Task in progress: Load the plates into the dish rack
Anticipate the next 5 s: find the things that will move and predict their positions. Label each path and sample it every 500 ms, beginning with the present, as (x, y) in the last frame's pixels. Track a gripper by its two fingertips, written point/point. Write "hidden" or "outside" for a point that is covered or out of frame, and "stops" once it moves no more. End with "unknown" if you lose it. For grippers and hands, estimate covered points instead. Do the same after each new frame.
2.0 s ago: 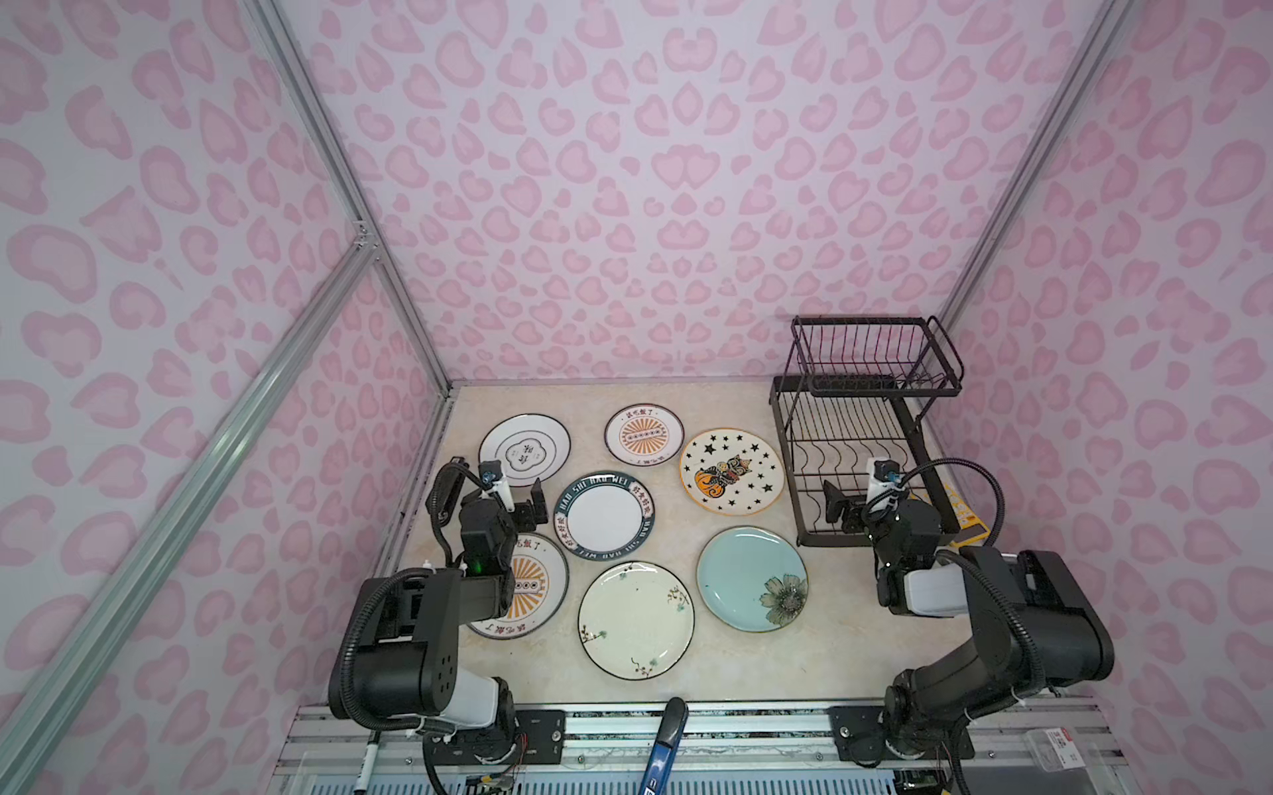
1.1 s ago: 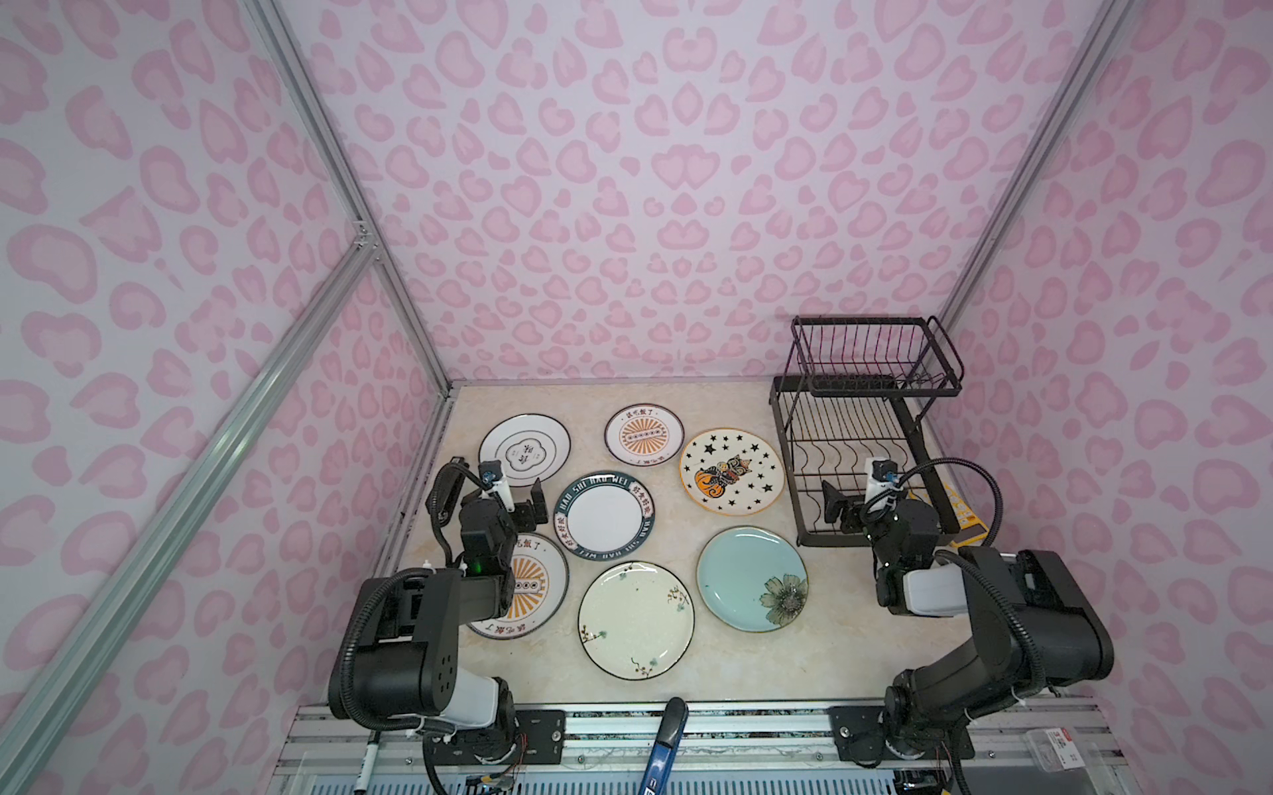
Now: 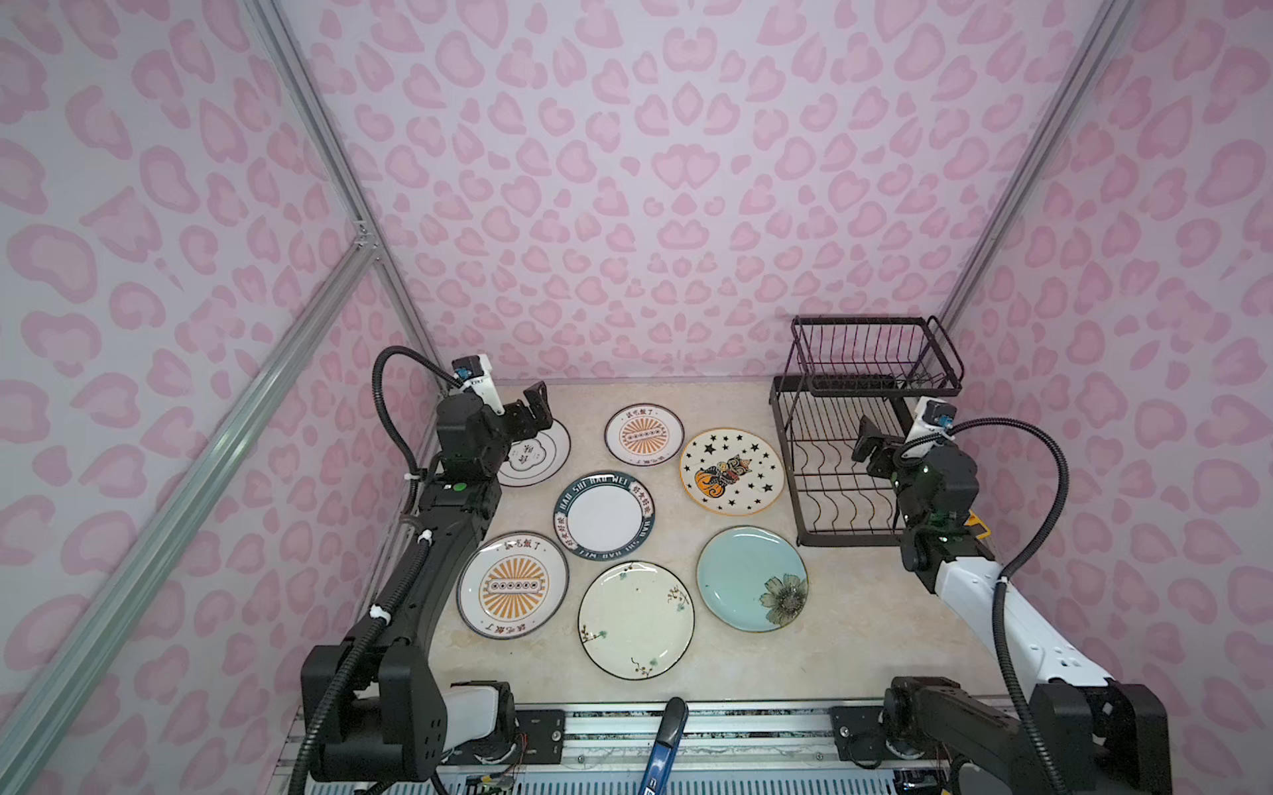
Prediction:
cream plate with black stars: (730, 471) (730, 471) (730, 471) (730, 471) (730, 471) (730, 471) (738, 465) (740, 465) (722, 467) (709, 464) (711, 449)
robot's left gripper: (494, 396)/(542, 385) (594, 426)/(628, 410) (660, 459)/(695, 439) (679, 477)/(712, 459) (680, 491)/(710, 474) (690, 495)/(708, 484) (700, 484)/(703, 482) (702, 473)/(703, 472) (682, 468)/(684, 467) (668, 466)/(669, 465) (667, 454)/(668, 453)
robot's right gripper: (865, 419)/(920, 429) (830, 420)/(875, 429) (839, 426)/(880, 441) (850, 430)/(890, 448) (854, 433)/(894, 452) (854, 436)/(893, 457) (855, 436)/(896, 457) (855, 435)/(895, 456) (839, 434)/(877, 451) (795, 441)/(829, 454) (776, 442)/(808, 456)

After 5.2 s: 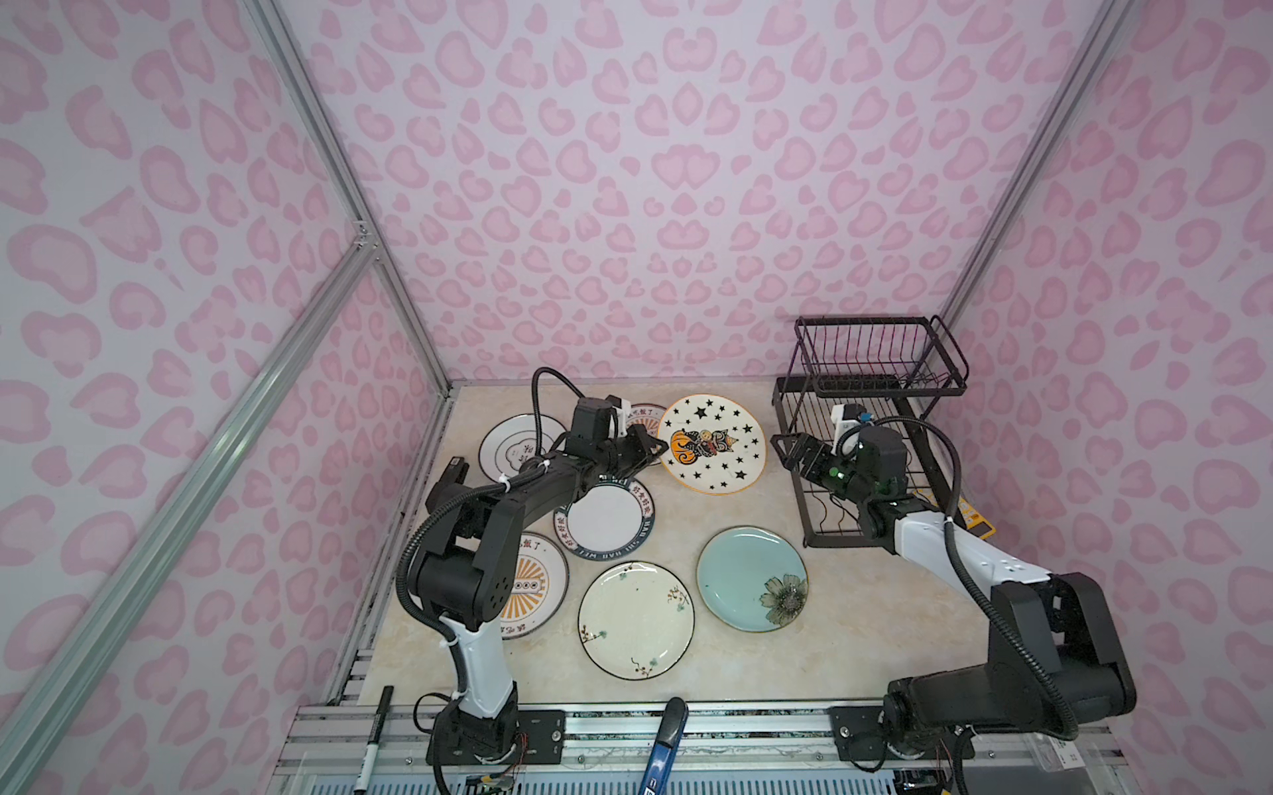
cream plate with black stars: (712, 443) (709, 432) (707, 429) (707, 424) (704, 422) (709, 421) (720, 424) (750, 402) (793, 362) (878, 334) (941, 309)
robot's left gripper: (667, 447)/(668, 446) (659, 435)/(660, 435) (655, 433)/(656, 432) (655, 427)/(656, 426) (654, 427)/(655, 427) (652, 430)/(662, 423) (645, 430)/(669, 417) (636, 431)/(664, 419) (627, 434)/(658, 424) stops
robot's right gripper: (773, 439)/(803, 454) (761, 437)/(784, 450) (741, 436)/(755, 445) (729, 432)/(736, 438) (730, 430)/(731, 432) (730, 430)/(732, 431) (742, 434)/(744, 436) (769, 407)/(771, 408) (821, 368)/(823, 369) (908, 340)/(912, 342) (976, 316)/(980, 318)

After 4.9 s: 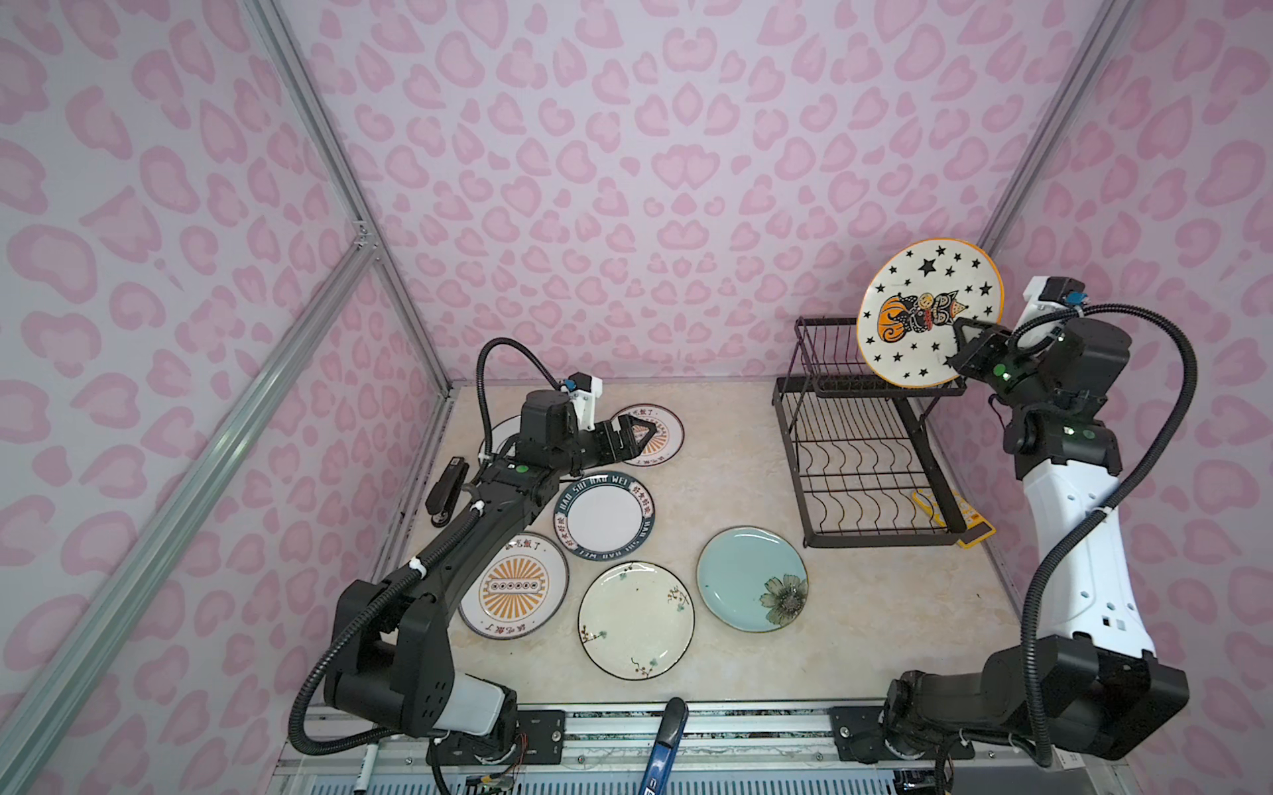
cream plate with black stars: (929, 314) (975, 294) (961, 288) (968, 290) (959, 301) (957, 302) (955, 304) (949, 309) (947, 319) stops
robot's right gripper: (958, 321)/(962, 323) (1004, 301)/(1008, 302) (989, 288)/(994, 288) (993, 286)/(998, 286) (982, 297)/(988, 297) (979, 295)/(985, 294) (978, 296)/(984, 296) (972, 298)/(977, 297) (969, 310)/(974, 309) stops

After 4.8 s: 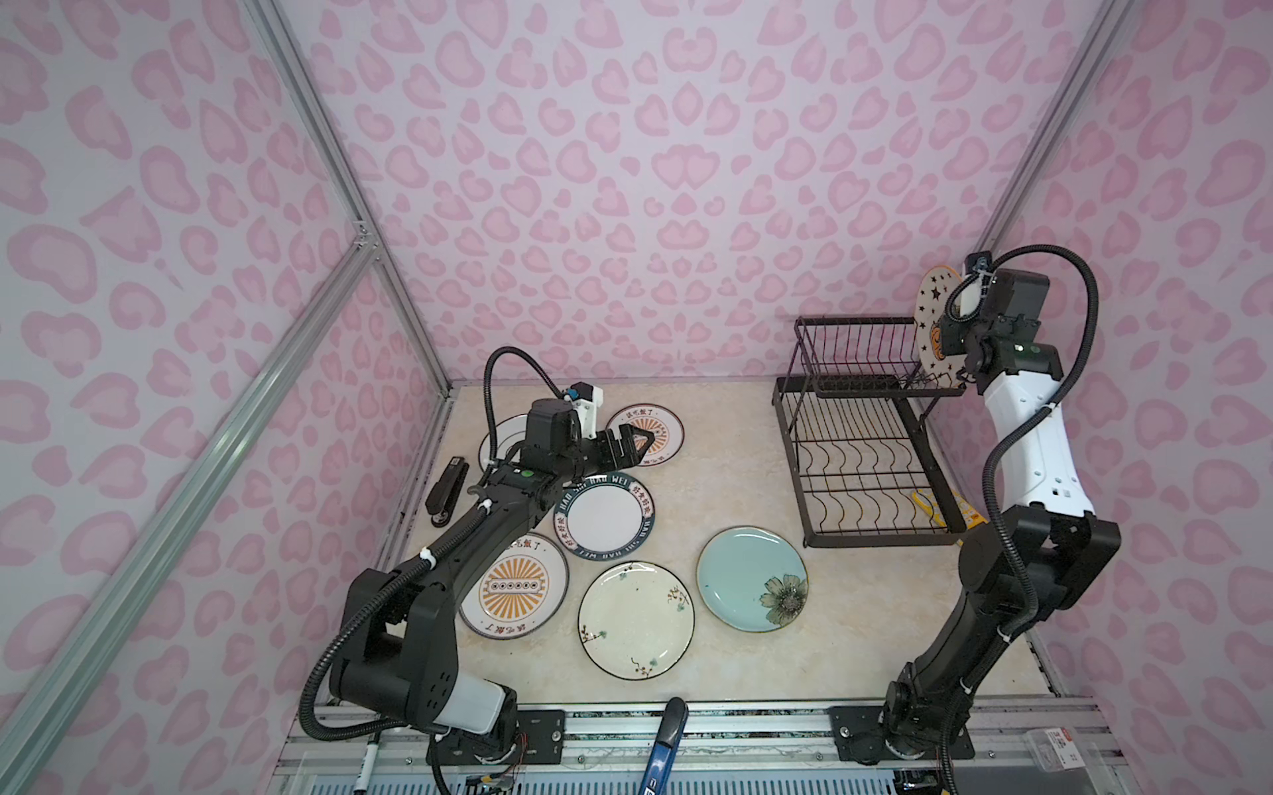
robot's right gripper: (965, 317)/(970, 317) (967, 317)/(973, 317) (972, 318)/(977, 317) (968, 317)/(974, 317) (965, 317)/(971, 316) (964, 317)/(971, 316) (963, 319)/(969, 318) (955, 320)/(972, 318) (970, 320)/(988, 320) (983, 319)/(1003, 321) (971, 328)/(999, 333)

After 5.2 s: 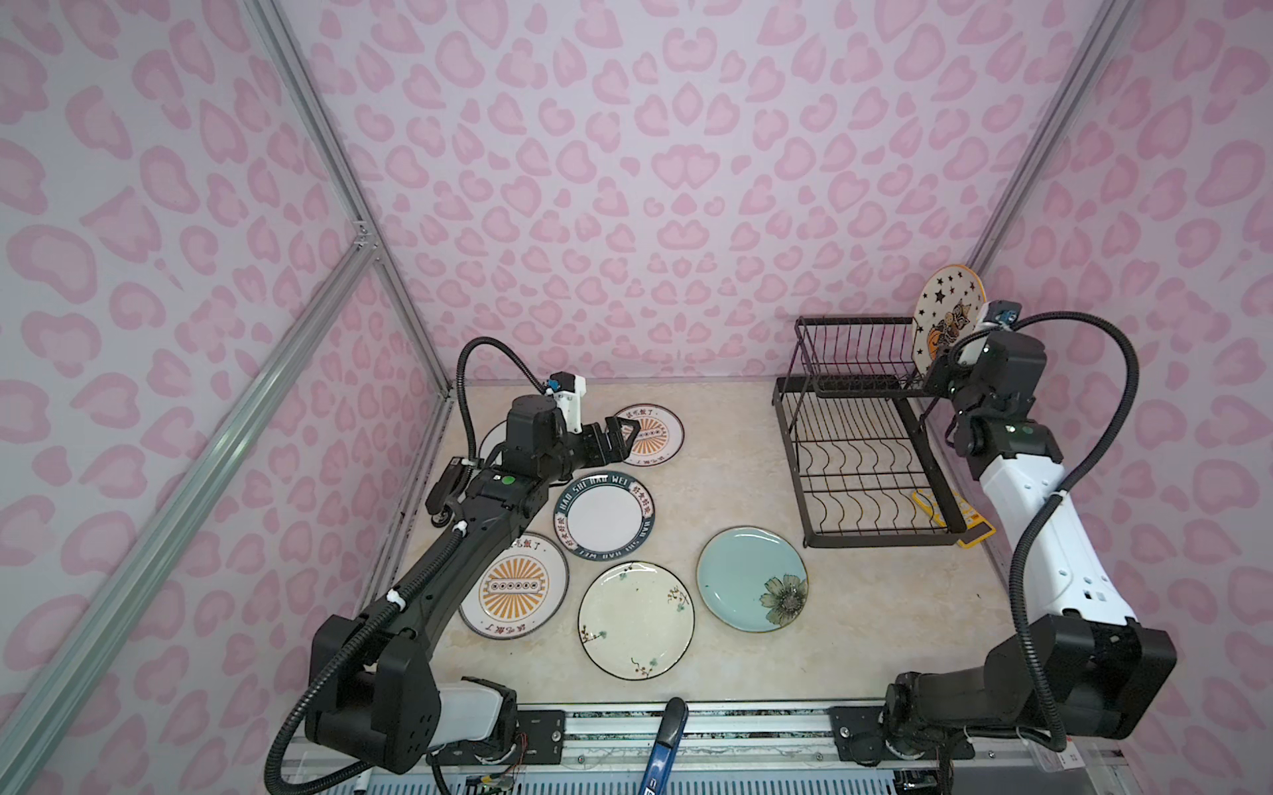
robot's left gripper: (599, 431)/(637, 425) (600, 430)/(638, 421) (583, 444)/(621, 429) (603, 503)/(642, 491) (651, 538)/(690, 534) (679, 552)/(707, 552) (688, 558)/(707, 559) (696, 562)/(707, 562) (700, 559)/(709, 559) (702, 560)/(707, 560) (694, 540)/(697, 539)
robot's right gripper: (940, 350)/(970, 356) (836, 422)/(861, 426) (755, 454)/(777, 452) (734, 460)/(755, 458) (761, 450)/(783, 450) (772, 451)/(794, 452) (775, 451)/(797, 451) stops

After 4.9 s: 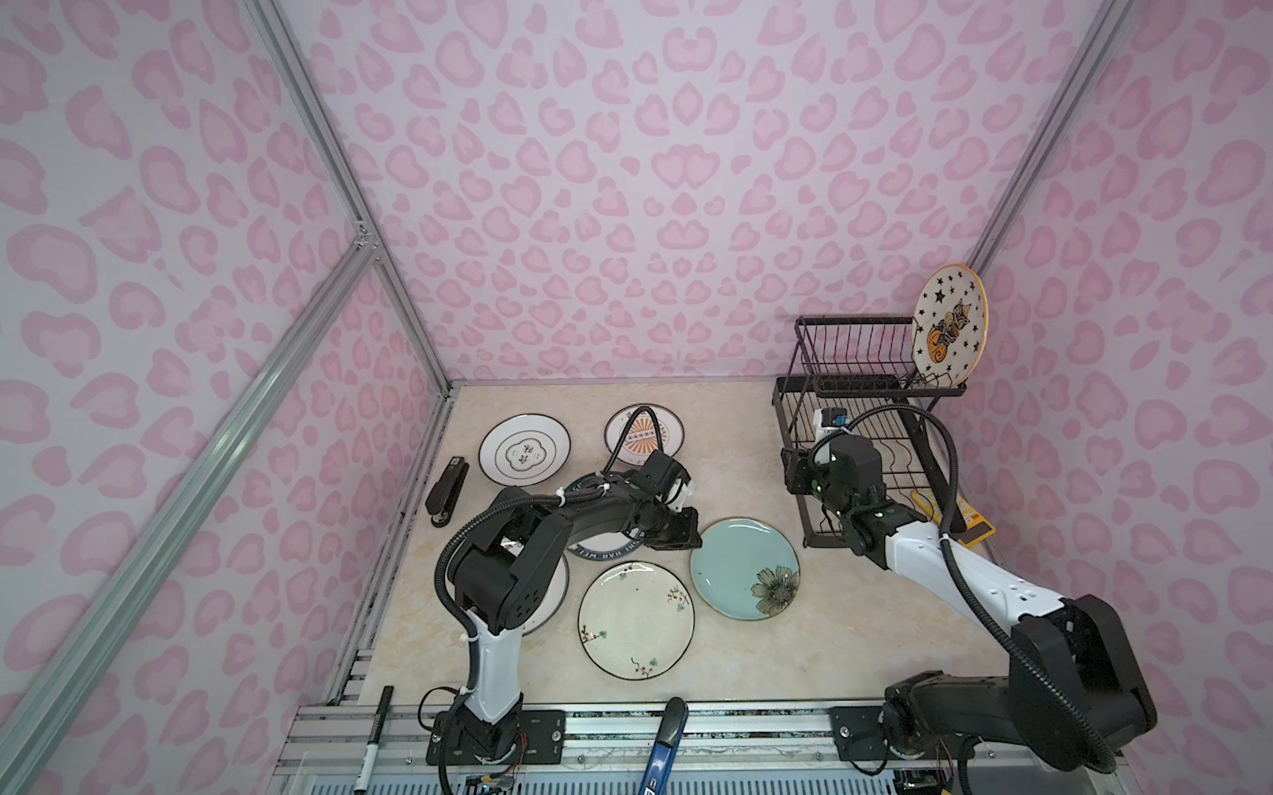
teal plate with flower: (744, 568) (731, 525) (728, 505) (727, 505) (726, 505) (725, 505) (724, 504) (722, 503) (724, 501) stops
robot's left gripper: (696, 544)/(700, 544) (681, 504)/(684, 504) (676, 492)/(685, 490) (676, 496)/(686, 493) (680, 496)/(691, 493) (680, 499)/(691, 495) (682, 500)/(693, 496) (683, 498)/(698, 494) (685, 497)/(693, 494) (687, 488)/(691, 487) (684, 478)/(685, 477)
robot's right gripper: (784, 451)/(806, 452) (781, 454)/(803, 455) (770, 468)/(791, 470) (753, 485)/(776, 487) (747, 492)/(784, 496) (738, 499)/(778, 503) (732, 503)/(770, 507) stops

